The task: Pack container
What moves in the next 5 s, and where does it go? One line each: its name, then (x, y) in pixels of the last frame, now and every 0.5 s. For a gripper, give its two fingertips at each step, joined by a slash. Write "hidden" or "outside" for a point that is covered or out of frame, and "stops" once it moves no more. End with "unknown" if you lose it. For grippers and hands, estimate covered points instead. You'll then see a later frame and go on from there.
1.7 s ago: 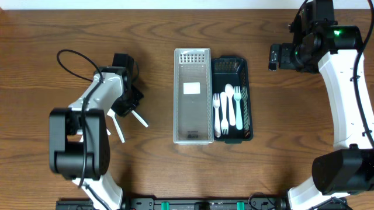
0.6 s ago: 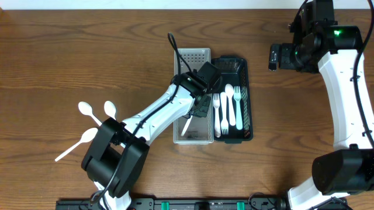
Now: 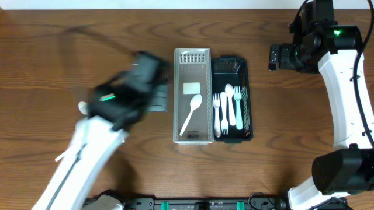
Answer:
white plastic spoon: (115, 121) (115, 121) (115, 121) (115, 121) (117, 120) (120, 122) (146, 121) (178, 116) (191, 115) stops
robot's left gripper: (143, 90)/(165, 93) (87, 110)/(108, 99) (106, 123)/(124, 114) (109, 123)/(128, 115) (116, 121)/(124, 118) (119, 120)/(120, 120) (154, 85)/(154, 85) (194, 99)/(194, 99) (189, 102)/(198, 105) (106, 79)/(130, 72) (71, 117)/(87, 97)

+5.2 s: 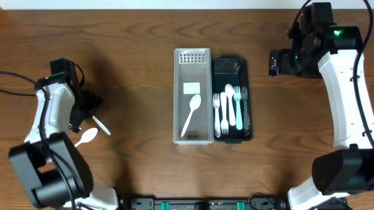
white plastic spoon: (94, 118) (94, 118) (94, 118) (95, 118) (116, 114) (151, 108) (180, 106) (192, 117) stops
robot's left gripper: (79, 126)/(95, 108) (81, 125)/(96, 107) (84, 125)/(99, 108) (92, 118)/(94, 116) (93, 119)/(93, 119) (118, 87)/(118, 87) (185, 97)/(185, 97) (190, 105)/(198, 107) (168, 82)/(179, 83) (70, 117)/(70, 91) (80, 146)/(68, 127)

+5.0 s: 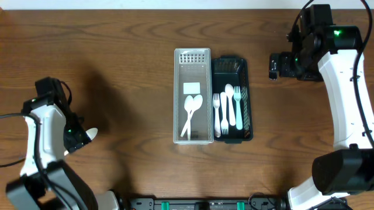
white plastic spoon: (77, 144) (77, 144) (77, 144) (77, 142) (76, 135) (94, 110) (132, 81) (157, 88) (181, 94) (184, 96) (179, 99)
robot's left gripper: (80, 146)/(68, 127) (86, 152)/(75, 135) (86, 150)/(78, 138) (83, 145)/(81, 142) (82, 144)/(82, 144) (74, 106)/(74, 105) (159, 74)/(160, 74) (198, 96)/(198, 97) (192, 97)/(193, 97) (184, 93)/(184, 93) (172, 93)/(195, 94)

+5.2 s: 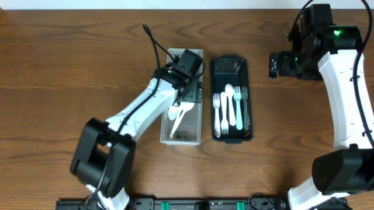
robot's left gripper: (170, 92)/(196, 94) (125, 55)/(159, 54) (70, 36)/(103, 22) (70, 51)/(104, 38) (84, 104)/(118, 96) (79, 119)/(112, 109) (86, 136)/(118, 127) (88, 152)/(120, 144) stops
robot's right gripper: (271, 73)/(302, 75) (265, 55)/(296, 57) (269, 19)/(302, 19) (289, 33)/(326, 35) (286, 103)/(321, 106) (280, 124)/(313, 126) (276, 141)/(308, 142) (280, 135)/(313, 136) (278, 112)/(312, 112) (273, 117)/(305, 116) (273, 117)/(305, 116)

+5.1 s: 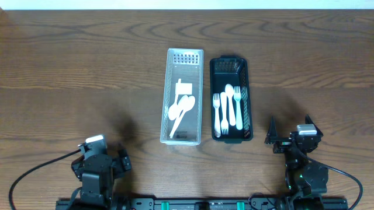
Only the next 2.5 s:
robot's left gripper: (88, 153)/(119, 145) (89, 125)/(123, 121) (112, 116)/(143, 122) (112, 116)/(143, 122) (105, 118)/(136, 120) (105, 118)/(136, 120)

